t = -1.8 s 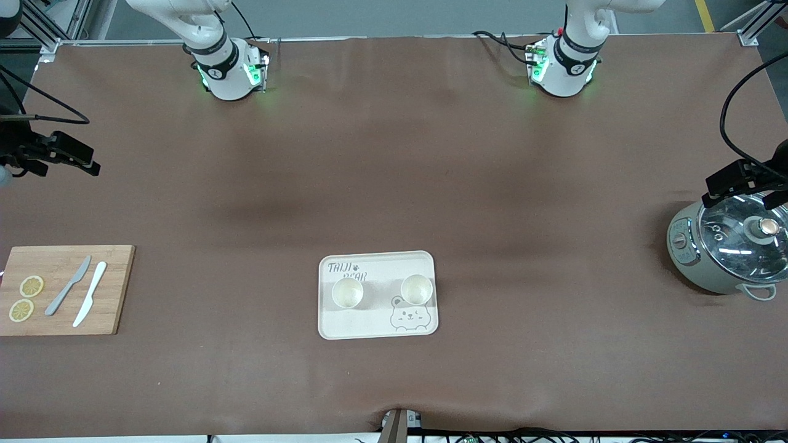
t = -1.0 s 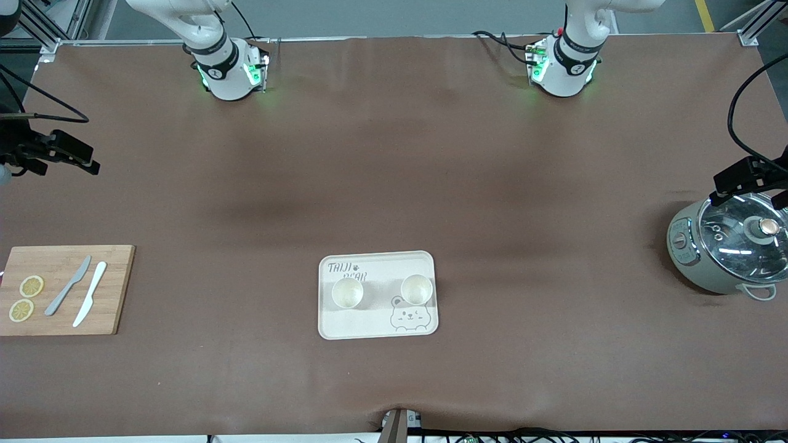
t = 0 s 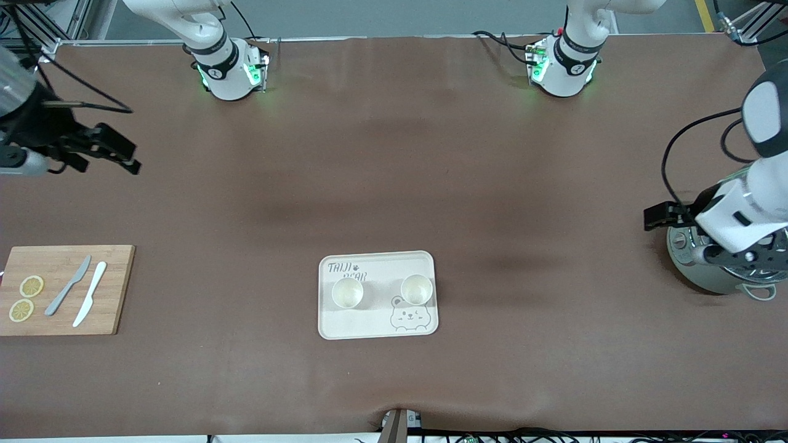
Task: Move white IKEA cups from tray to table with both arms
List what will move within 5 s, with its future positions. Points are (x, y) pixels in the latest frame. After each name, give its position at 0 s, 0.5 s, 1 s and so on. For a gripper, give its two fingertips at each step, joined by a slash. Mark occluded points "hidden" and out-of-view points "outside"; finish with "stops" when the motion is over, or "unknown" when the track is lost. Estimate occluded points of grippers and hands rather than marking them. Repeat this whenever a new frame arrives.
robot's left gripper: (647, 227)/(696, 231) (606, 242)/(652, 245) (567, 264)/(607, 261) (518, 287)/(555, 278) (473, 297)/(506, 285) (432, 289)/(464, 277) (417, 281)/(449, 270) (413, 277)/(445, 267) (420, 276)/(437, 271) (426, 276)/(428, 276) (435, 284)/(436, 284)
robot's right gripper: (89, 169)/(137, 171) (149, 218)/(195, 222) (245, 256)/(287, 261) (276, 274)/(315, 279) (292, 278)/(330, 282) (304, 283)/(340, 287) (312, 284)/(346, 288) (322, 290)/(354, 293) (323, 291)/(355, 294) (326, 295)/(348, 297) (334, 297)/(340, 297)

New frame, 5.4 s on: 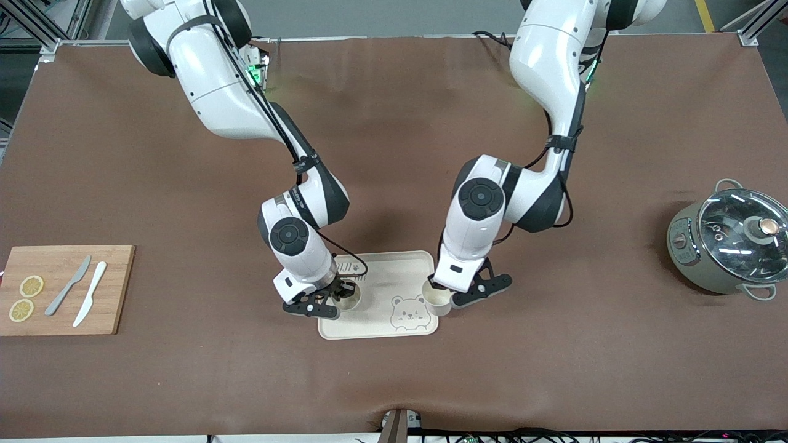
white cup: (346, 293) (334, 289) (252, 291) (180, 297) (173, 304) (186, 309) (191, 312) stops
white cup: (437, 297) (474, 300) (524, 295) (574, 289) (603, 293) (601, 299) (596, 301) stops
robot's left gripper: (450, 288)/(452, 288) (487, 293)/(488, 292) (538, 290)/(539, 290) (587, 286)/(588, 285) (625, 286)/(626, 285) (616, 298)/(617, 298) (611, 299)/(613, 298) (607, 304)/(622, 300) (618, 314)/(649, 305) (649, 311)/(687, 304) (662, 286)/(705, 281)
robot's right gripper: (337, 297)/(338, 297) (327, 289)/(328, 289) (238, 292)/(240, 292) (163, 301)/(164, 300) (165, 312)/(166, 312) (178, 316)/(179, 315) (185, 319)/(187, 319) (179, 322)/(192, 317) (162, 325)/(196, 313) (147, 316)/(182, 302) (106, 275)/(147, 264)

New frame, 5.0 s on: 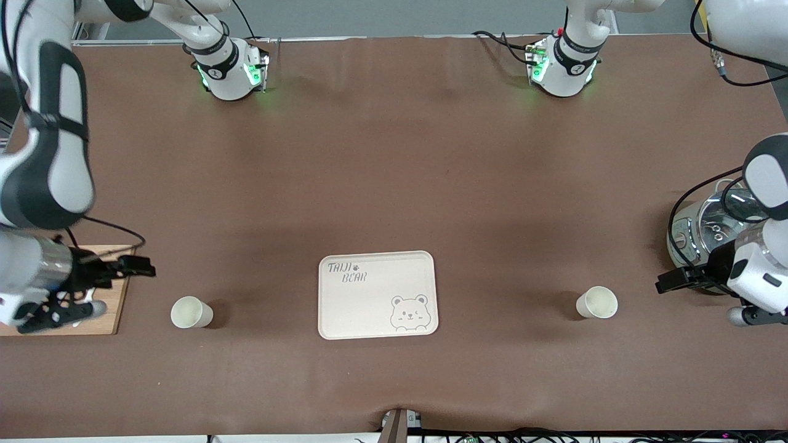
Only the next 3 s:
robot's left gripper: (660, 288)/(703, 283) (668, 249)/(716, 247) (682, 220)/(733, 219) (694, 220)/(745, 219) (693, 222)/(743, 221) (687, 214)/(740, 214) (699, 216)/(753, 215)
robot's right gripper: (112, 282)/(152, 271) (52, 206)/(101, 200) (37, 181)/(87, 181) (35, 177)/(85, 177) stops

